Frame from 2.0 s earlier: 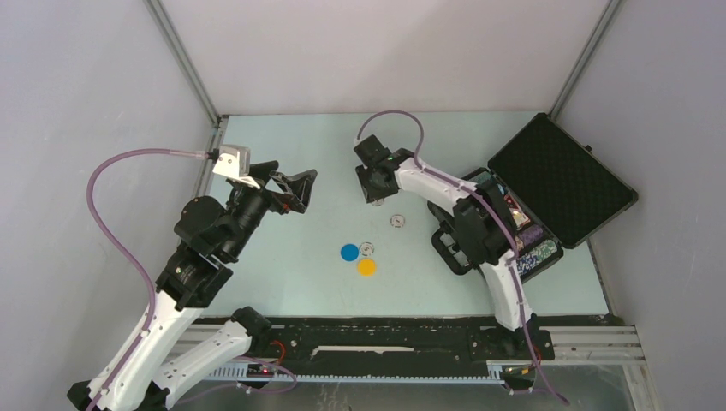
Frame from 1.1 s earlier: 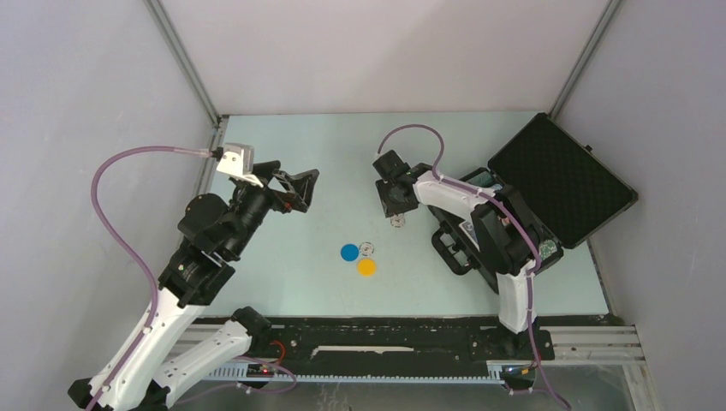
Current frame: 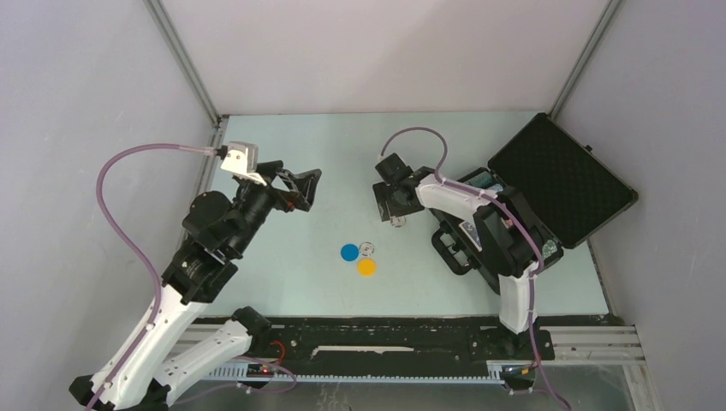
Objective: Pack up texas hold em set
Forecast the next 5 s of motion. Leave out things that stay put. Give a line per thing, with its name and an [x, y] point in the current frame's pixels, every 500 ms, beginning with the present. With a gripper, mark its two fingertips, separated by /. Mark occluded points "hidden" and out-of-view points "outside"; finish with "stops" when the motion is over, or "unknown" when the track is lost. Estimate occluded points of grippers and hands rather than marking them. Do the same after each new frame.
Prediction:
robot's left gripper: [285, 162]/[320, 169] [297, 164]/[331, 172] [303, 168]/[337, 175] [296, 168]/[330, 176] [299, 169]/[332, 177] [302, 170]/[336, 178] [303, 170]/[337, 179] [300, 170]/[333, 179] [299, 170]/[333, 179] [300, 170]/[334, 179] [305, 173]/[338, 178]
robot's right gripper: [388, 216]/[410, 210] [390, 213]/[419, 209] [389, 214]/[417, 223] [390, 204]/[412, 223] [389, 205]/[409, 224] stops

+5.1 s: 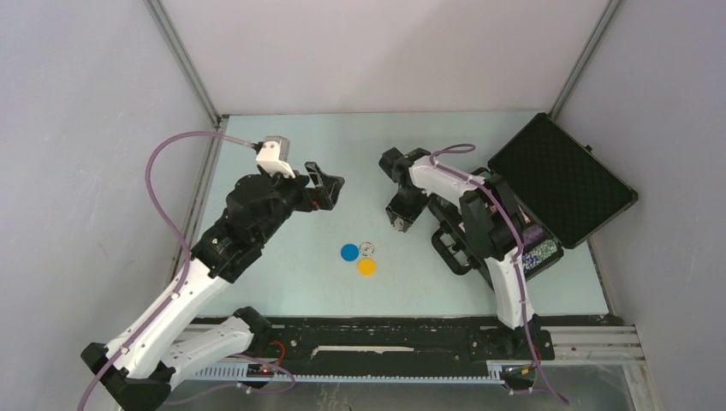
white poker chip: [399, 224] [397, 221] [393, 217] [390, 214] [387, 213] [382, 216] [382, 218] [386, 220] [398, 215] [440, 211] hidden
robot's left gripper: [310, 177]/[341, 178] [340, 218]/[358, 208] [379, 227]/[387, 222] [385, 219]/[387, 217] [385, 217]/[385, 217] [380, 221]/[380, 221] [378, 220]/[378, 220] [384, 225]/[384, 225] [384, 219]/[383, 228] [338, 157]/[361, 162] [330, 171]/[357, 178]
robot's right gripper: [397, 223]/[406, 229] [395, 220]/[406, 227] [386, 219]/[396, 226] [382, 215]/[393, 224] [382, 215]/[392, 223] [390, 202]/[416, 215] [402, 237]/[410, 227] [393, 229]/[393, 222] [387, 224]/[387, 224] [455, 218]/[455, 218] [471, 209]/[471, 209]

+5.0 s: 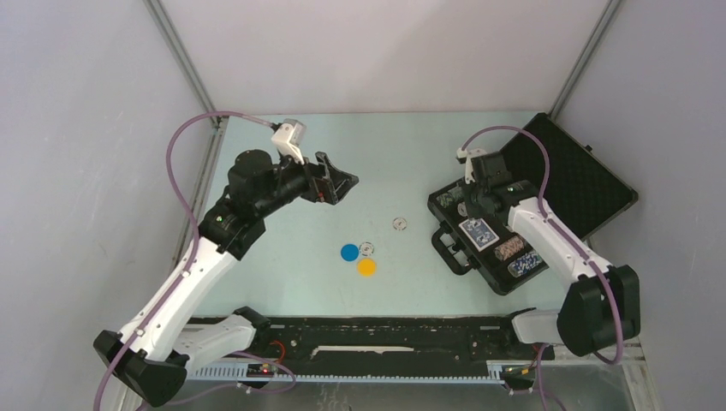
robot's right gripper: [472, 210]/[472, 210] [467, 209]/[467, 209] [467, 209]/[467, 209] [466, 210]/[466, 210] [464, 211]/[467, 210] [465, 210]/[469, 208] [435, 206]/[466, 197] [387, 227]/[415, 223] [386, 220]/[413, 217] [389, 222]/[411, 220] [391, 223]/[411, 221]

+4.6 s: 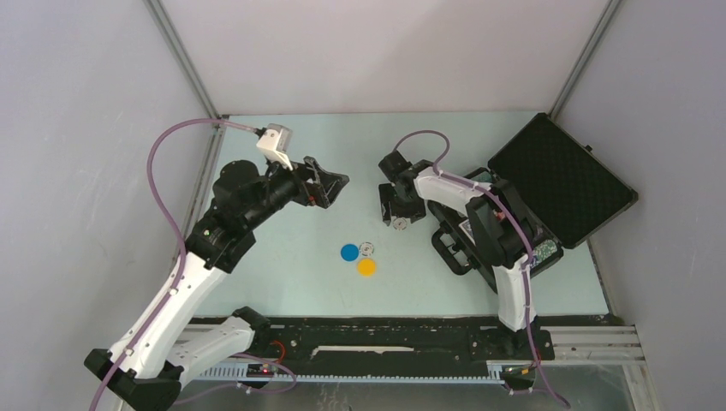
white poker chip: [399, 224] [399, 224] [399, 224] hidden hidden hidden hidden hidden hidden hidden [392, 207]
robot's left gripper: [318, 168]/[347, 177] [320, 169]/[348, 178] [319, 169]/[348, 177] [292, 165]/[323, 162] [336, 182]/[353, 172] [372, 202]/[381, 193] [377, 214]/[386, 209] [383, 219]/[390, 216] [388, 220]/[388, 220] [388, 209]/[388, 209] [394, 204]/[394, 204]
robot's right gripper: [390, 222]/[412, 220] [392, 223]/[410, 221] [394, 222]/[407, 220] [396, 221]/[408, 218] [397, 219]/[410, 216] [387, 220]/[399, 215] [385, 216]/[397, 210] [381, 221]/[393, 214] [379, 225]/[394, 215] stops

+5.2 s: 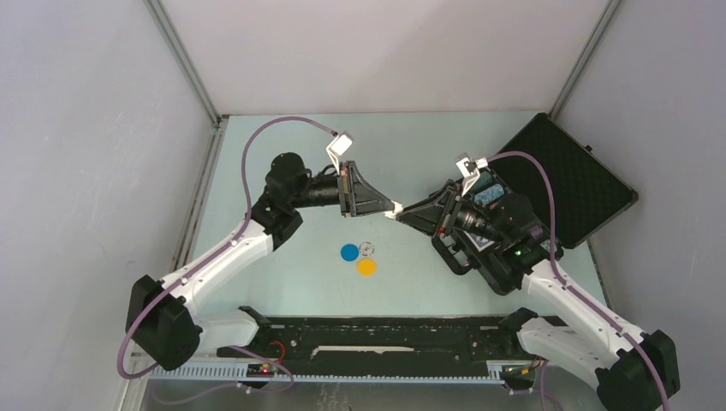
white poker chip: [394, 210] [394, 212] [406, 204] [455, 199] hidden hidden hidden hidden hidden hidden hidden
robot's left gripper: [394, 206]/[394, 206] [395, 208]/[395, 208] [386, 207]/[394, 215] [347, 187]/[366, 187] [348, 190]/[367, 189] [349, 191]/[367, 190] [350, 192]/[368, 191] [351, 193]/[368, 191] [344, 189]/[362, 184] [314, 173]/[335, 167] [315, 175]/[335, 168]
robot's right gripper: [398, 214]/[400, 210] [398, 211]/[399, 210] [410, 204]/[410, 204] [459, 202]/[459, 202] [461, 212]/[461, 212] [461, 209]/[461, 209] [464, 208]/[465, 207] [459, 209]/[472, 205] [407, 233]/[428, 223] [359, 250]/[380, 241] [360, 251]/[375, 243]

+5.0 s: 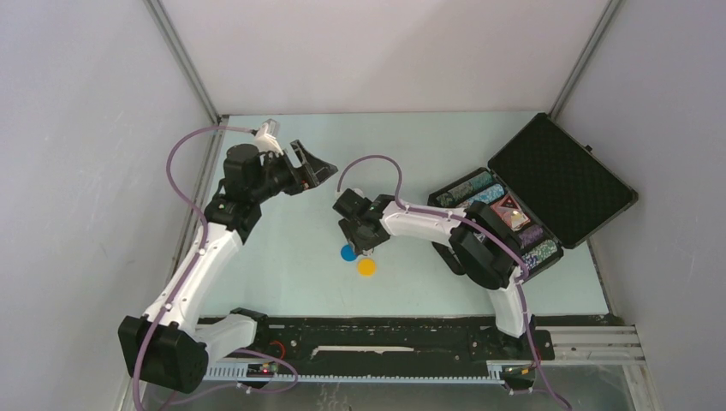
white poker chip: [366, 249] [366, 249] [368, 250] [358, 262] [350, 271] [349, 271] hidden hidden hidden hidden [355, 268]
robot's left gripper: [315, 175]/[335, 168] [316, 175]/[334, 168] [316, 174]/[333, 168] [315, 170]/[332, 163] [327, 176]/[341, 165] [303, 168]/[317, 154] stops
robot's right gripper: [360, 251]/[375, 243] [360, 251]/[374, 244] [363, 249]/[373, 244] [380, 248]/[389, 243] [385, 240]/[406, 232] [343, 270]/[359, 251] [343, 280]/[353, 263] [345, 277]/[352, 264] [346, 274]/[352, 263] [356, 267]/[362, 258] [359, 261]/[375, 245]

